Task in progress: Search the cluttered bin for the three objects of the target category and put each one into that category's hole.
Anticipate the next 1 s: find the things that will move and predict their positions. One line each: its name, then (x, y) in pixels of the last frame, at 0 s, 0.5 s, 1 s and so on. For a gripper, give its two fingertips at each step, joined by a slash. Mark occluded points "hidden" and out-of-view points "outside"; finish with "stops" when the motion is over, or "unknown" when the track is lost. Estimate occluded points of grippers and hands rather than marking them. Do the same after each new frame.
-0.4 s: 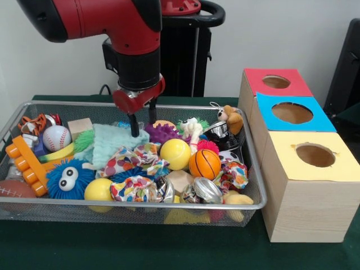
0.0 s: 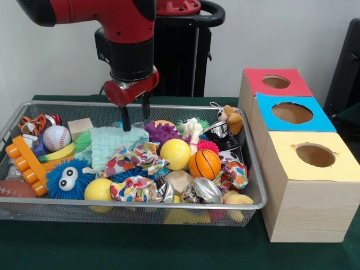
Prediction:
gripper: (144, 120)/(131, 129) (150, 120)/(137, 130) (160, 143)/(146, 154)

